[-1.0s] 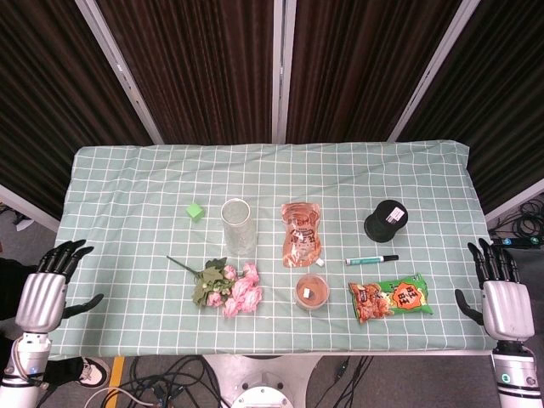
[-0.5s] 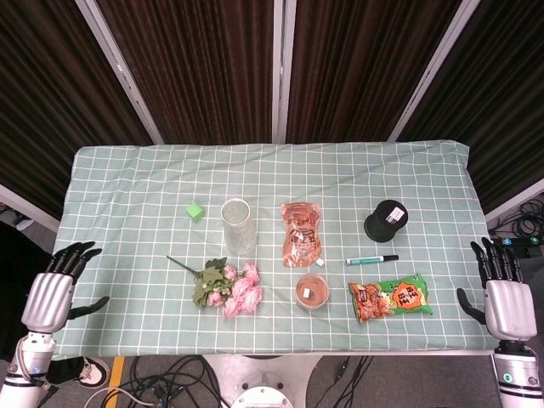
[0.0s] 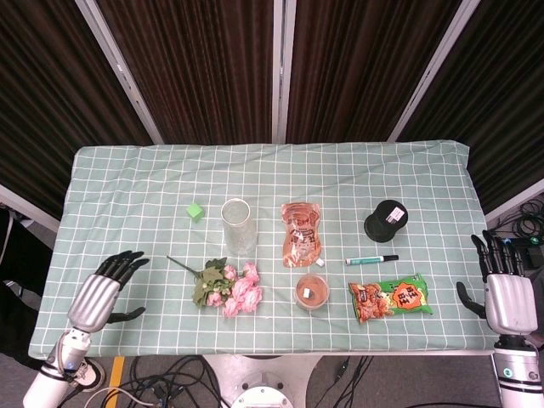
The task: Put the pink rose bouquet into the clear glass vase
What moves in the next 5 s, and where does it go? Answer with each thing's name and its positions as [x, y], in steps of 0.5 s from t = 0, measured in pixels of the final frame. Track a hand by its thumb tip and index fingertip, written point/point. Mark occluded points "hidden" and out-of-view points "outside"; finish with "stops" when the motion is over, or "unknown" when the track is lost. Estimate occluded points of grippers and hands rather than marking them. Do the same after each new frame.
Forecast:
pink rose bouquet: [225, 286] [225, 286] [225, 286] [225, 286] [225, 286] [223, 288] [215, 292] [184, 280] [135, 232] [113, 181] [120, 151]
left robot hand: [144, 309]/[149, 260] [186, 310]/[204, 265] [214, 313]/[239, 270] [226, 315]/[256, 274] [225, 313]/[257, 272] [222, 311]/[253, 277] [217, 308]/[244, 279] [189, 292]/[212, 261] [140, 243]/[154, 206] [119, 198]/[117, 147] [127, 173]/[97, 112]
right robot hand: [459, 283]/[473, 235] [461, 283]/[475, 235] [464, 283]/[480, 236] [468, 284]/[485, 238] [471, 285]/[488, 238] [472, 286]/[490, 239] [475, 286]/[492, 239] [474, 285]/[493, 239] [470, 286]/[488, 240] [467, 288]/[483, 242] [465, 290]/[481, 244]

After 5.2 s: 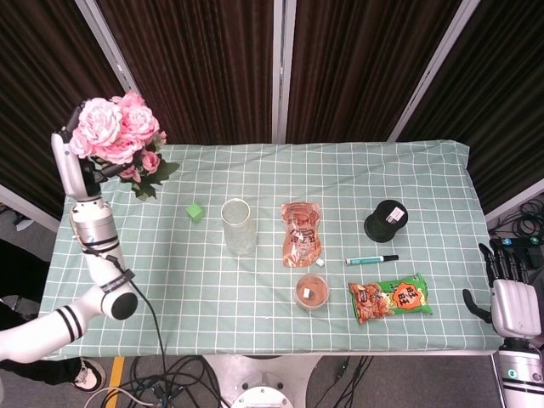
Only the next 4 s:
pink rose bouquet: [125, 143] [162, 140] [200, 149] [215, 162] [228, 182] [241, 187] stops
left robot hand: [132, 164]/[89, 102] [177, 135]/[122, 105] [215, 146]/[167, 110] [228, 166]/[192, 124] [238, 193]/[215, 143] [236, 196]/[214, 146] [178, 187]/[143, 141] [138, 234]/[113, 187] [106, 294]/[96, 246]
right robot hand: [465, 290]/[480, 244] [468, 290]/[483, 245] [470, 291]/[487, 245] [471, 292]/[488, 246] [471, 292]/[487, 246] [471, 291]/[486, 246] [472, 291]/[489, 245] [464, 293]/[479, 247] [453, 295]/[465, 250]

